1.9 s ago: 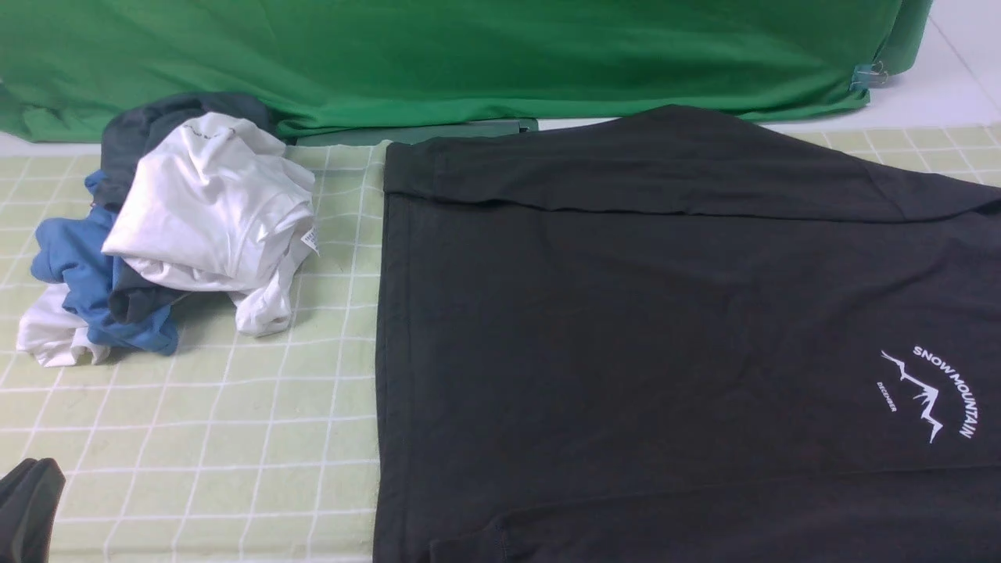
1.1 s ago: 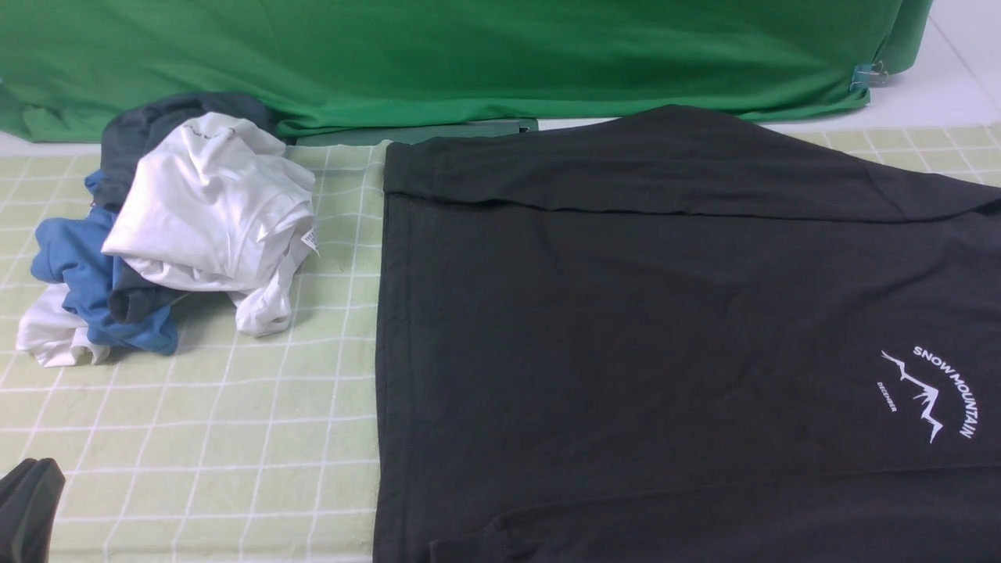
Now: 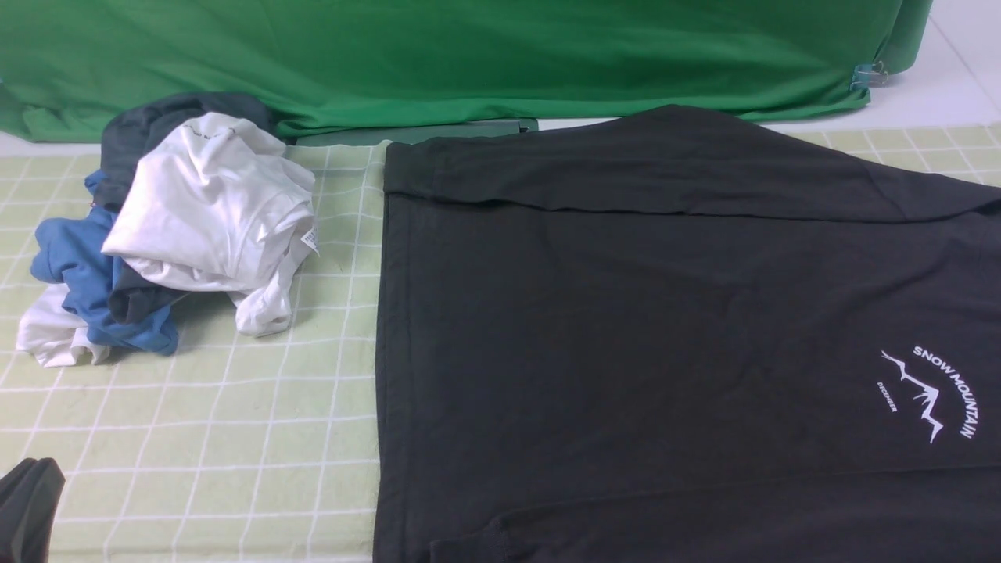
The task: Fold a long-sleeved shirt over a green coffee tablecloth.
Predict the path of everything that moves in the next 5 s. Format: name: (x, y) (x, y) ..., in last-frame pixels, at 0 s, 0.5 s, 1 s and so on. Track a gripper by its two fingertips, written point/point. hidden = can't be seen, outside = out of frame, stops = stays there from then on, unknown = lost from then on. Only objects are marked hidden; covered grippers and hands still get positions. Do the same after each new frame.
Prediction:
robot's left gripper: (37, 474)/(41, 474) (60, 448)/(61, 447) outside (269, 383)/(271, 383) (441, 534)/(460, 536) (430, 546)/(484, 549) (458, 561)/outside (473, 492)/(476, 492) outside outside outside

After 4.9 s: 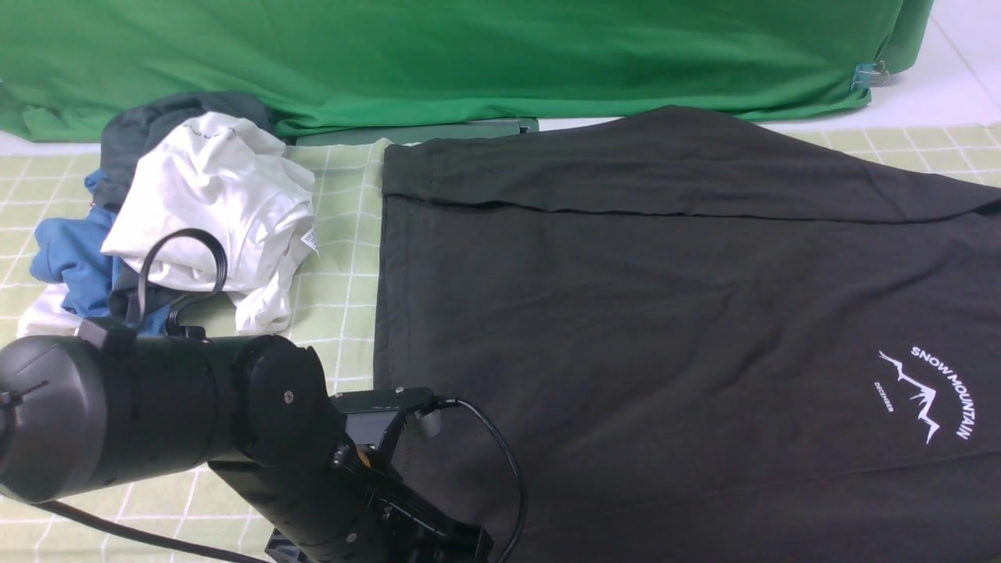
robot's left gripper: outside outside (472, 478)/(483, 480) (391, 387)/(402, 387) outside outside outside outside outside outside outside

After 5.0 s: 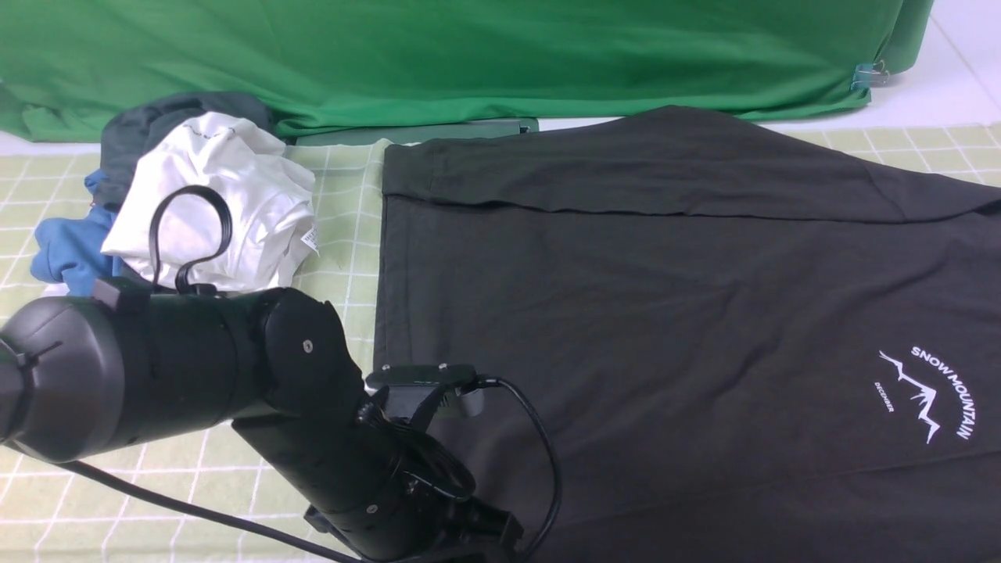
black long-sleeved shirt: (691, 353) (691, 353) (691, 353) (688, 350) (676, 344) (674, 344) (673, 344) (673, 344) (673, 344) (670, 341) (666, 351)
robot's left gripper: outside outside outside (429, 372)/(431, 372) (394, 290)/(396, 290) (377, 261)/(391, 258) (367, 174)/(402, 153) (405, 191)/(432, 165) (406, 178)/(421, 162) (419, 28)/(420, 26) (361, 77)/(364, 75)

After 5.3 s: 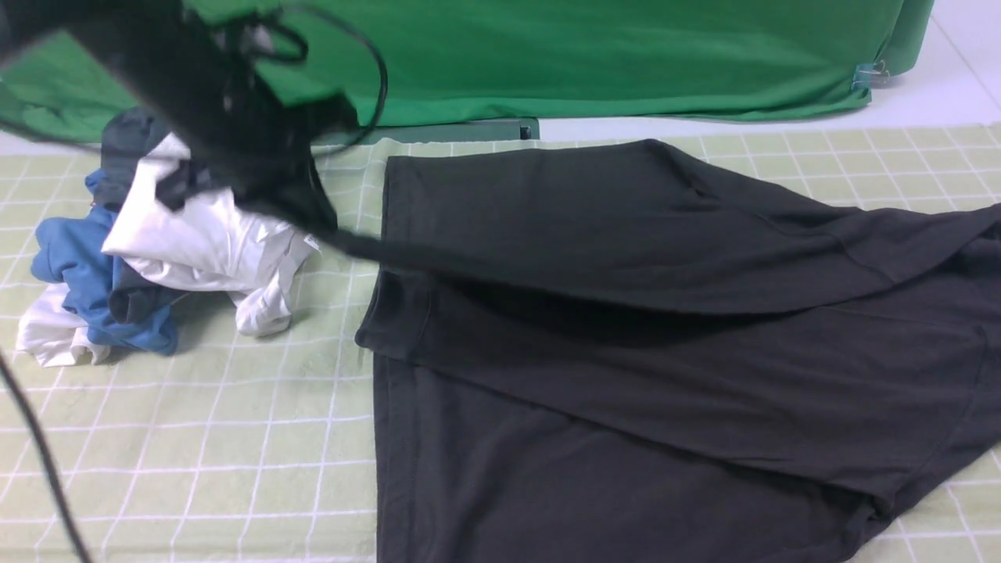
robot's left gripper: (323, 226)/(326, 224) (316, 376)/(333, 370) (250, 350)/(307, 341) (272, 370)/(312, 361) (279, 370)/(319, 359) (337, 386)/(350, 382) (462, 205)/(464, 203) (395, 427)/(398, 427) (365, 482)/(396, 477) (338, 519)/(404, 520) outside
robot's right gripper: outside outside outside (971, 322)/outside (902, 360)/(933, 356) (901, 361)/(932, 357) (940, 310)/(973, 302) (946, 318)/(979, 309) (946, 313)/(979, 305) stops

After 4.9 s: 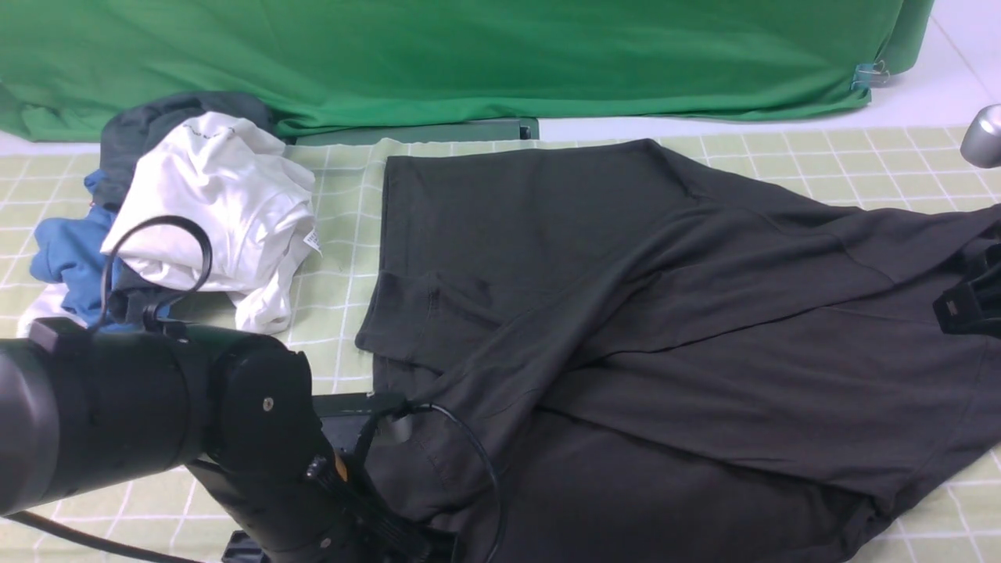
black long-sleeved shirt: (665, 361) (665, 361) (660, 369) (653, 382) (652, 386) (651, 389) (648, 410) (644, 366) (643, 310) (638, 283) (639, 283)
robot's left gripper: outside outside outside outside outside outside outside (355, 348)/(358, 348) (377, 211)/(379, 210) (379, 197)/(381, 196) (360, 196)/(373, 191)
robot's right gripper: (943, 307)/(977, 300) (934, 313)/(967, 307) (870, 487)/(915, 463) outside/(883, 518) outside/(845, 535) outside outside (835, 365)/(838, 363) (753, 228)/(756, 226) (715, 211)/(722, 208) (739, 175)/(774, 162)

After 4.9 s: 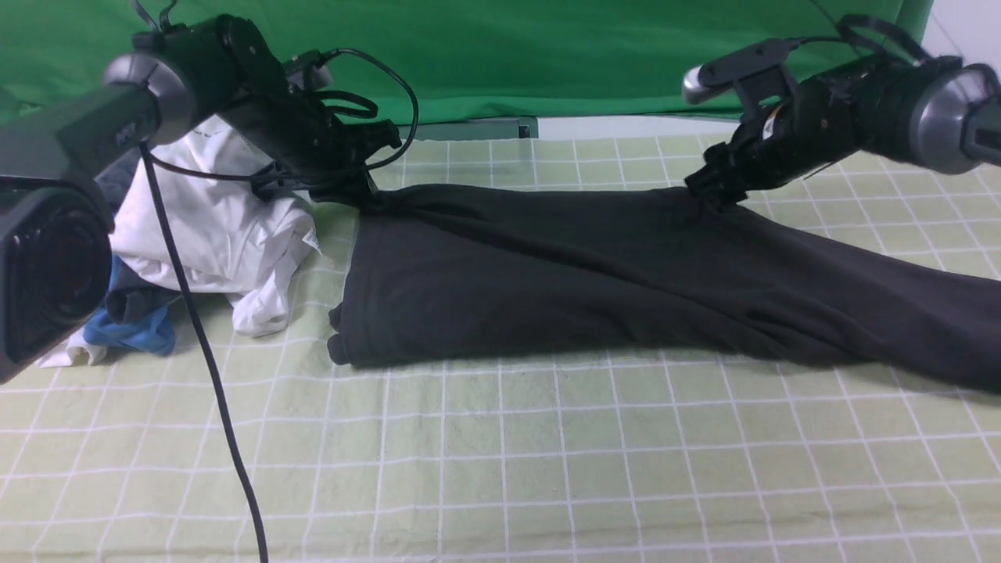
black long-sleeved shirt: (640, 283) (637, 281) (637, 281) (637, 281) (656, 280) (664, 282) (660, 285) (660, 285) (660, 286) (661, 290) (662, 299)
robot's left gripper: (366, 199)/(372, 197) (320, 80)/(366, 64) (335, 48)/(383, 29) (346, 78)/(393, 59) (364, 82)/(409, 60) (434, 115)/(465, 99) (341, 305)/(385, 300) (351, 346)/(407, 336) (389, 355)/(401, 353) (387, 360)/(394, 359) (375, 341)/(382, 341)
robot's right gripper: (714, 181)/(748, 168) outside outside outside outside outside outside outside outside outside outside

